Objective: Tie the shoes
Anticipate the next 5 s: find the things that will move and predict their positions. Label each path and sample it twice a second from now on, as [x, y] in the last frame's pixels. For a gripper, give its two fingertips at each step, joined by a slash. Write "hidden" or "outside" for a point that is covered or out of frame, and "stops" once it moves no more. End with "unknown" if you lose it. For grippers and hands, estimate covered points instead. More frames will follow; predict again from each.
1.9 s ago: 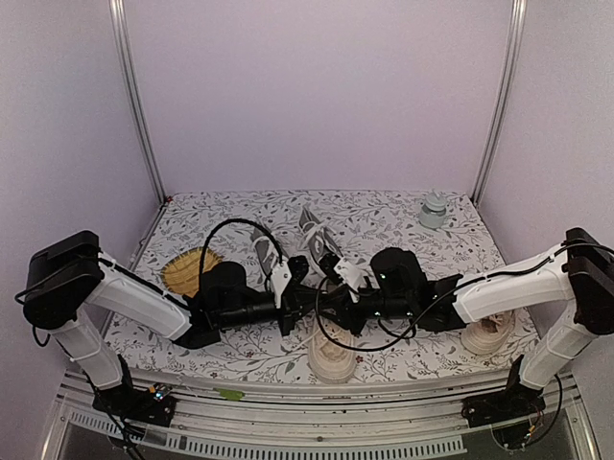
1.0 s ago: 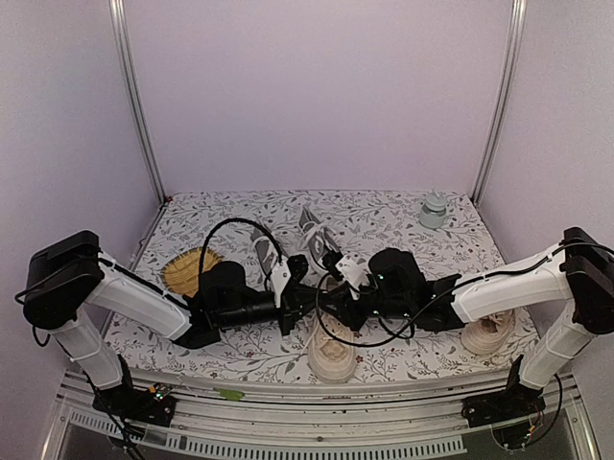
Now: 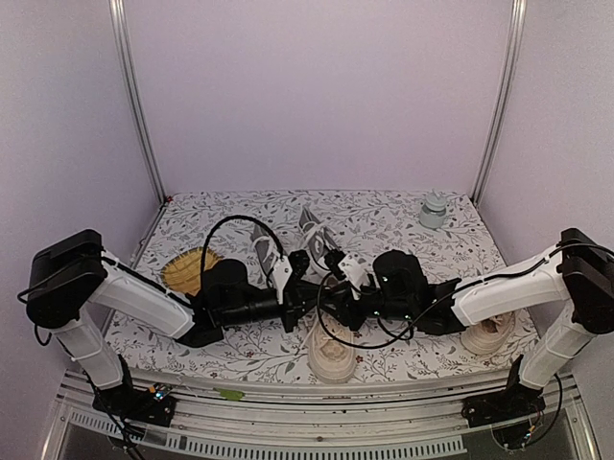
robot's left gripper: [331, 293]/[331, 293] [334, 294]/[334, 294] [330, 287]/[336, 300] [283, 280]/[291, 290] [289, 303]/[297, 311] [299, 314]/[299, 314] [282, 302]/[282, 302] [276, 308]/[284, 319] [283, 298]/[294, 312] [288, 313]/[293, 319] [285, 307]/[285, 307]
robot's right gripper: [318, 302]/[327, 293] [319, 302]/[327, 294] [327, 302]/[328, 302] [323, 312]/[323, 311] [324, 315]/[325, 315] [325, 318]/[325, 317] [327, 317]/[327, 317] [327, 317]/[327, 317] [327, 318]/[327, 318] [327, 318]/[327, 318] [324, 309]/[324, 309]

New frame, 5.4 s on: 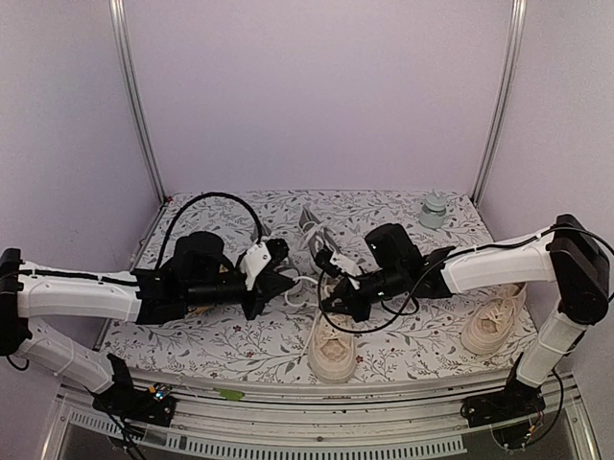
robot's left gripper: [293, 284]/[293, 284] [323, 329]/[323, 329] [338, 330]/[338, 330] [345, 326]/[345, 326] [345, 322]/[345, 323] [344, 322]/[344, 322] [344, 320]/[344, 322] [328, 252]/[341, 283] [333, 271]/[341, 283] [323, 292]/[324, 292] [317, 293]/[318, 293]
robot's right gripper: [321, 307]/[322, 306] [313, 304]/[316, 298] [310, 300]/[319, 285] [320, 292]/[336, 271] [354, 301]/[366, 281] [357, 325]/[362, 316] [362, 323]/[362, 322] [367, 325]/[367, 325] [369, 325]/[369, 325] [404, 301]/[404, 301] [421, 328]/[421, 328]

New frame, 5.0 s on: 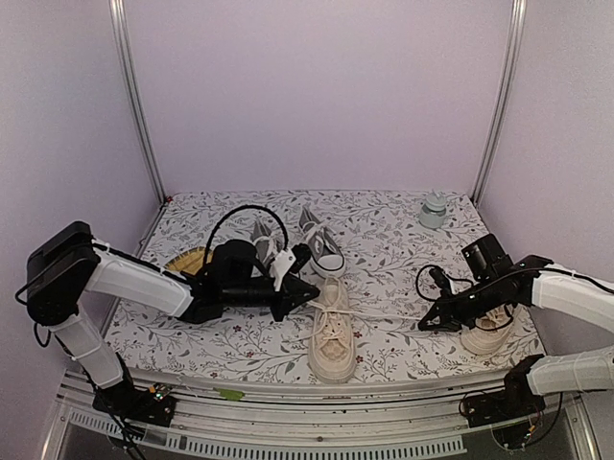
robot's left gripper: [318, 293]/[318, 293] [316, 299]/[316, 300] [315, 302]/[315, 302] [316, 300]/[316, 301] [313, 304]/[314, 307] [327, 299]/[327, 325] [327, 306]/[327, 325] [328, 310]/[329, 319] [330, 309]/[330, 310] stops
robot's right gripper: [420, 327]/[420, 327] [418, 347]/[422, 348] [387, 298]/[398, 299] [336, 315]/[342, 310] [334, 316]/[335, 316] [334, 317]/[334, 317] [334, 316]/[334, 316] [334, 314]/[334, 314] [335, 311]/[337, 308] [336, 304]/[337, 303] [331, 311]/[331, 310]

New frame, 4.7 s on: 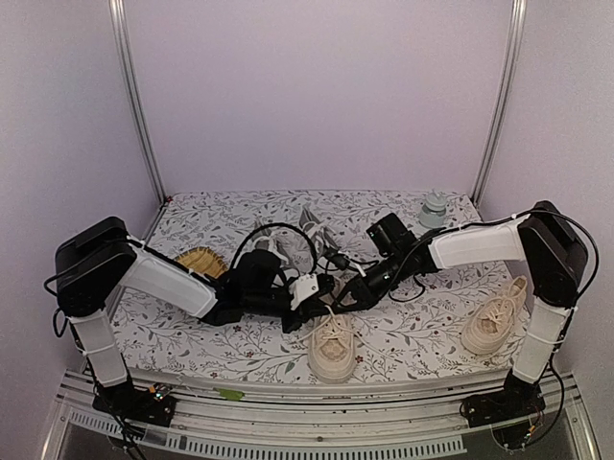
robot's left gripper: [329, 310]/[329, 310] [327, 311]/[328, 311] [326, 312]/[326, 313] [325, 311]/[325, 312] [323, 300]/[327, 314] [311, 298]/[315, 316] [312, 309]/[312, 309] [307, 321]/[307, 321] [304, 324]/[304, 324] stops
robot's right gripper: [332, 310]/[332, 310] [330, 313]/[331, 311] [328, 315]/[330, 312] [329, 312]/[329, 312] [335, 300]/[335, 300] [336, 299]/[336, 299] [346, 306]/[346, 306] [363, 314]/[363, 314] [368, 314]/[368, 314] [371, 315]/[373, 314] [339, 302]/[345, 297]

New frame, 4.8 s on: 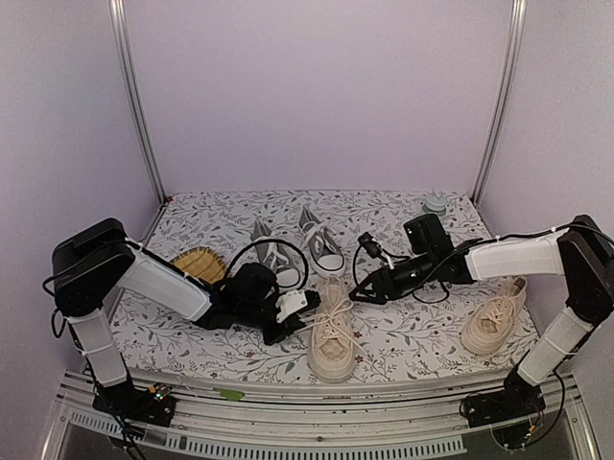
beige lace-up sneaker: [332, 331] [332, 331] [332, 330] [333, 329] [333, 329] [333, 329] [339, 323] [374, 288] [372, 262] [371, 253] [371, 253]
beige lace-up sneaker: [493, 318] [493, 318] [493, 318] [493, 318] [493, 318] [493, 318] [493, 318] [493, 318] [493, 318] [493, 318] [475, 316]
robot's left gripper: [303, 326]/[303, 326] [302, 326]/[302, 326] [303, 324]/[303, 324] [303, 322]/[303, 322] [303, 321]/[305, 327] [289, 290]/[299, 318] [234, 214]/[269, 235] [235, 192]/[274, 211] [239, 192]/[276, 213] [238, 205]/[274, 225] [241, 213]/[276, 233]
robot's right gripper: [350, 298]/[358, 292] [343, 303]/[343, 303] [360, 314]/[360, 314] [364, 317]/[364, 317] [361, 318]/[361, 317] [353, 283]/[367, 276] [339, 283]/[342, 282] [373, 233]/[374, 233] [374, 218]/[386, 212] [512, 245]/[536, 259] [506, 279]/[527, 298]

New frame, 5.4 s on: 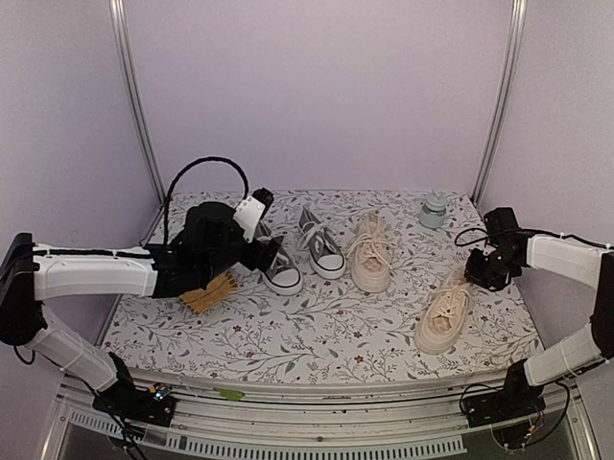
beige lace-up sneaker: [445, 312] [389, 293] [348, 283] [343, 274] [351, 285] [349, 328] [345, 333] stops
robot's left gripper: [248, 217]/[282, 240] [286, 283]/[296, 325] [309, 303]/[317, 344] [318, 328]/[319, 333] [297, 307]/[297, 308] [275, 292]/[275, 292] [275, 282]/[275, 282] [276, 284]/[276, 284] [278, 284]/[279, 284] [279, 284]/[279, 284] [300, 311]/[300, 311]
robot's right gripper: [470, 278]/[471, 278] [372, 241]/[373, 242] [344, 239]/[345, 239] [343, 229]/[344, 229] [358, 237]/[359, 238] [340, 283]/[347, 286] [362, 281]/[385, 280] [370, 324]/[394, 320] [392, 333]/[402, 331] [403, 332]/[403, 332] [402, 314]/[402, 314]

